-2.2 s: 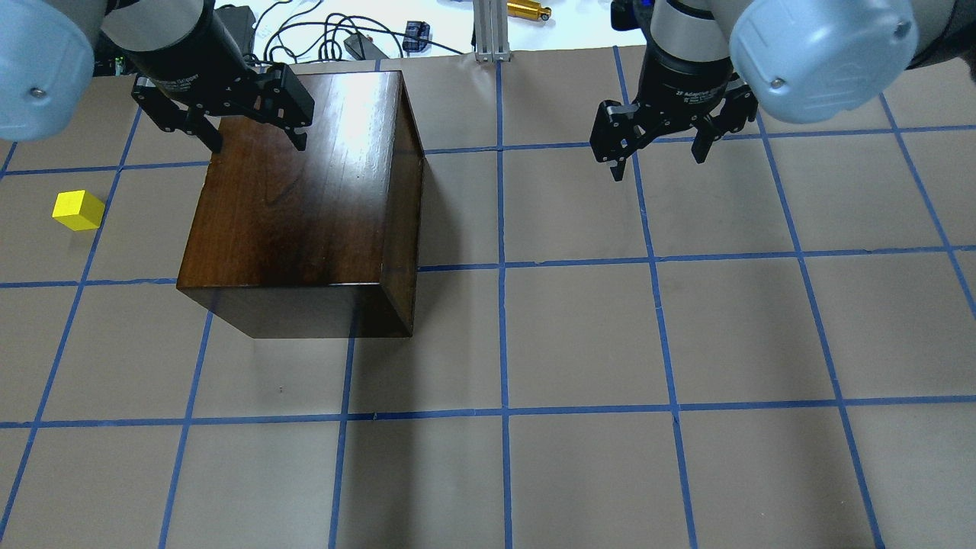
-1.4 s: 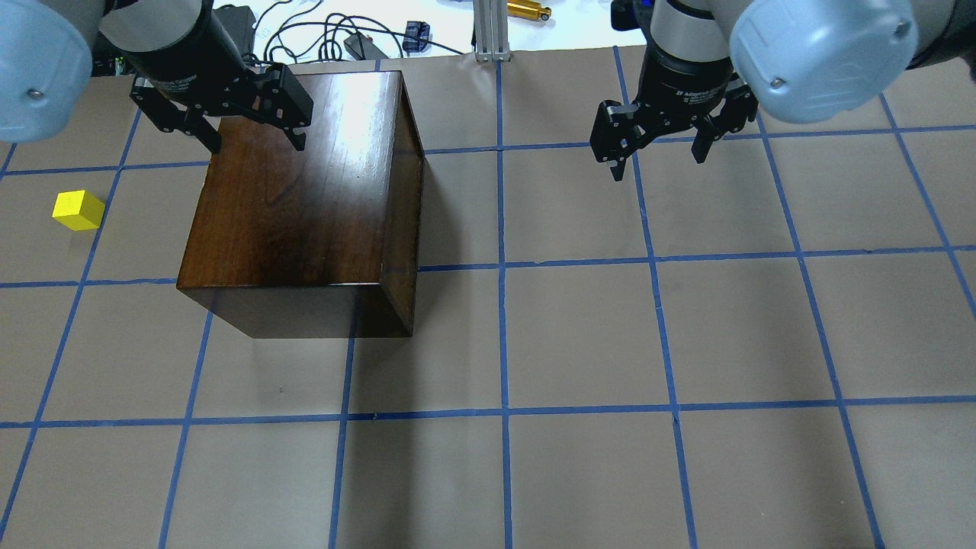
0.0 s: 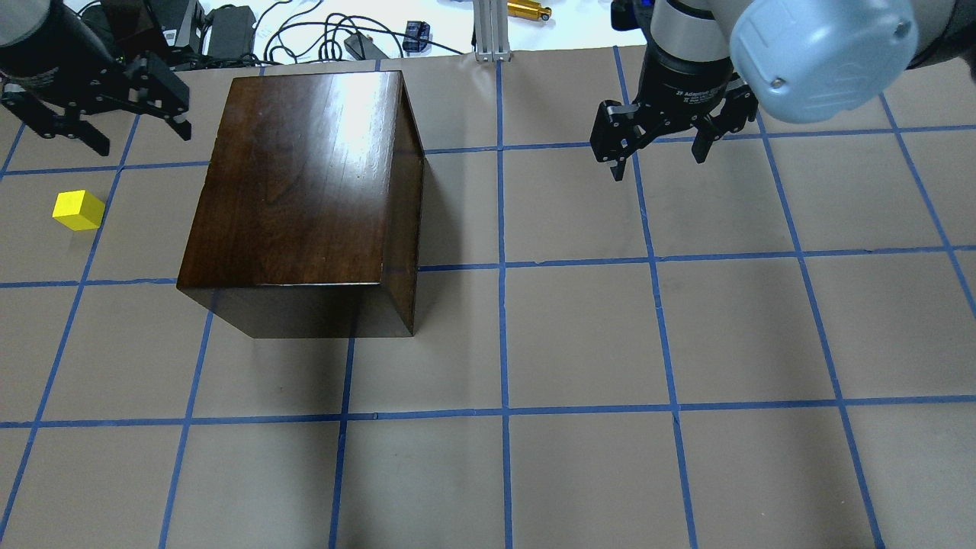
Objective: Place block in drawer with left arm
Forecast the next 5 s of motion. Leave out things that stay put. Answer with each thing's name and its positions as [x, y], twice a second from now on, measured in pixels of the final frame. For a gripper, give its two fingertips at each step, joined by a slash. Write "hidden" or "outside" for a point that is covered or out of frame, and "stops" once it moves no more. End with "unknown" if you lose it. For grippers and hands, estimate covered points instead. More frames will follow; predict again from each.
wooden drawer with metal handle: hidden hidden hidden hidden hidden hidden hidden hidden [245, 202] [224, 203] [203, 204]
robot's left gripper: [109, 150]/[186, 136] [21, 186]/[92, 169] [25, 204]/[82, 197] [95, 208]/[137, 198] [142, 209]/[178, 197] [173, 208]/[206, 197] [183, 212]/[215, 201] [189, 218]/[221, 207] [186, 217]/[219, 206] [163, 219]/[196, 208] [135, 226]/[169, 214]

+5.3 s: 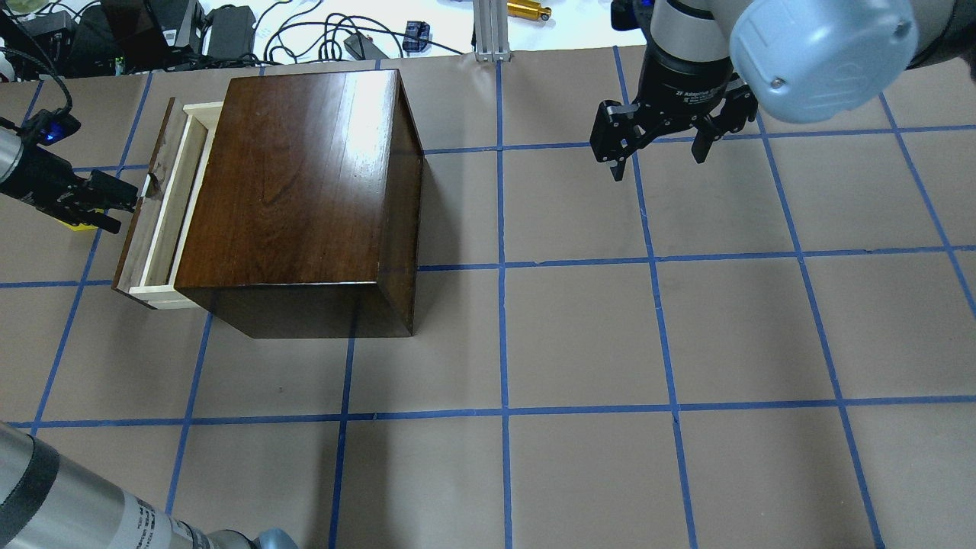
robot's left gripper: [122, 229]/[156, 218] [100, 234]/[134, 223] [79, 224]/[116, 213] [25, 217]/[70, 207] outside/[50, 209] [79, 191]/[150, 176] [209, 171]/[283, 166] [216, 163]/[293, 164] [210, 159]/[289, 161] [155, 157]/[233, 161] [35, 183]/[96, 199]

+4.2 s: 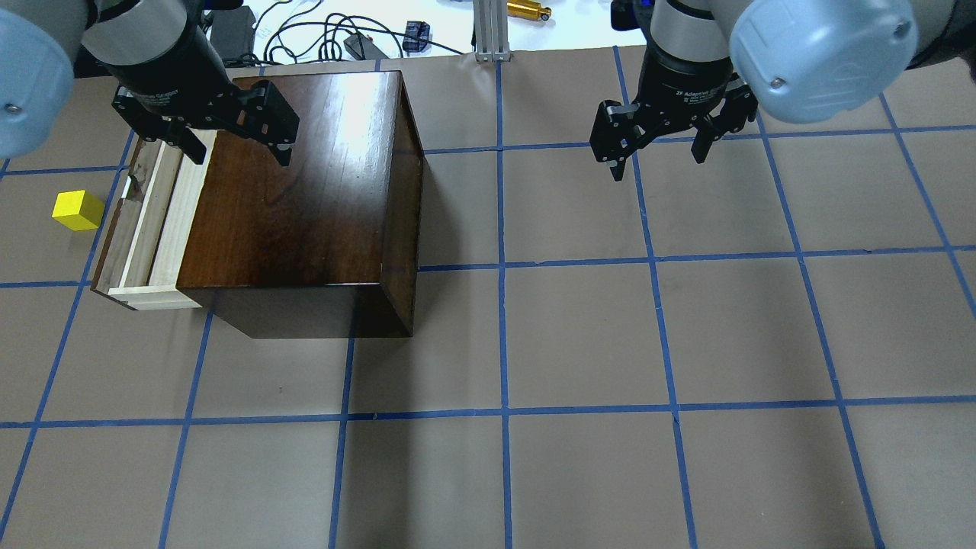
robot's left gripper: [205, 159]/[284, 161] [115, 164]/[190, 171] [10, 188]/[61, 211] outside/[14, 234] [8, 193]/[20, 235] [29, 186]/[27, 230] [42, 187]/[35, 231] [54, 185]/[48, 229] [66, 189]/[61, 232] [79, 192]/[73, 233] [88, 196]/[82, 237]

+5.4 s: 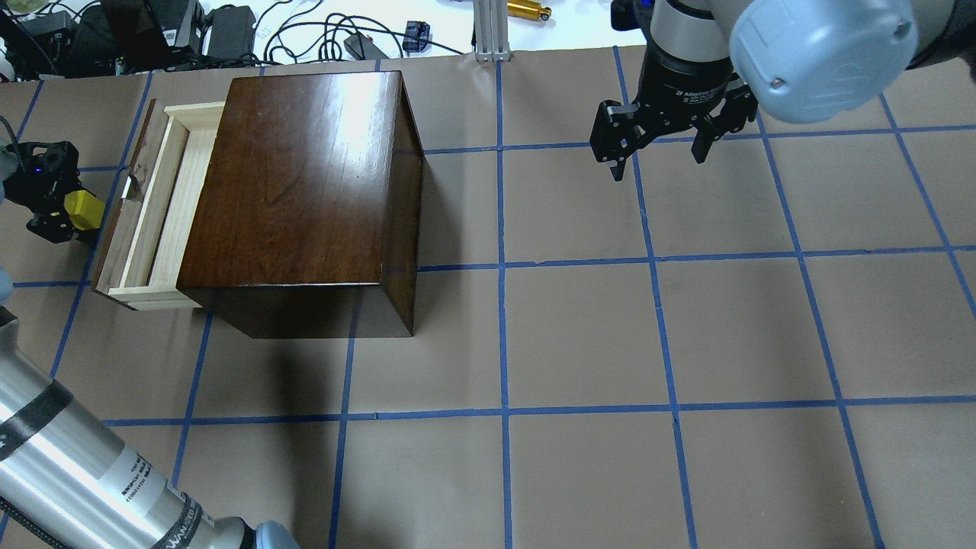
yellow block: [81, 210] [81, 209] [81, 209] [81, 209] [59, 191] [36, 172] [53, 155] [119, 139] [167, 167] [185, 192] [185, 192]
robot's left gripper: [92, 200]/[87, 239] [95, 206]/[91, 231] [95, 206]/[91, 230] [95, 206]/[91, 230] [94, 203]/[90, 228] [71, 175]/[65, 202] [30, 146]/[22, 177] [129, 132]/[120, 164] [191, 174]/[183, 203] [178, 159]/[168, 206] [108, 124]/[104, 179]

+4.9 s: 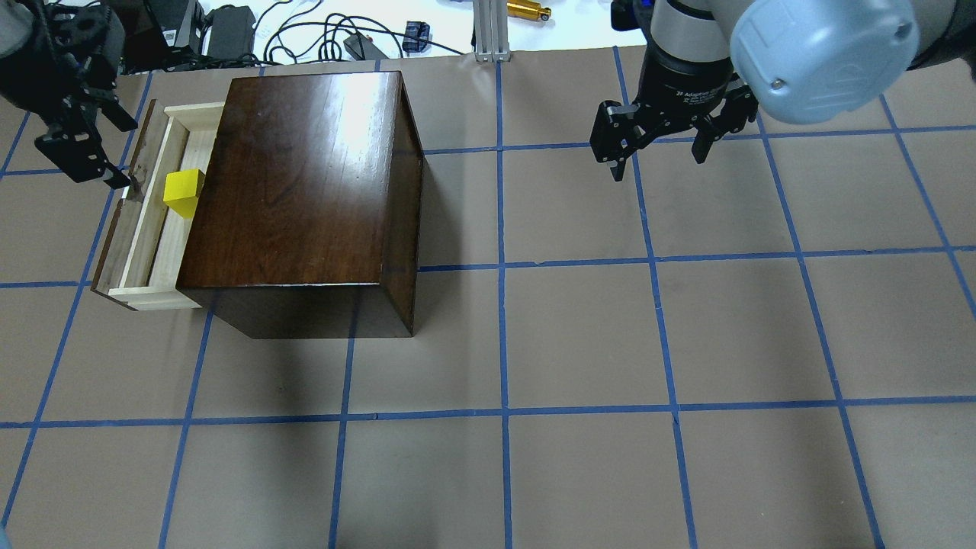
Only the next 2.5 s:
robot's left gripper: [129, 131]/[122, 185] [79, 137]/[98, 183] [100, 136]/[165, 155] [201, 154]/[278, 159] [216, 162]/[295, 167] [233, 161]/[310, 159]

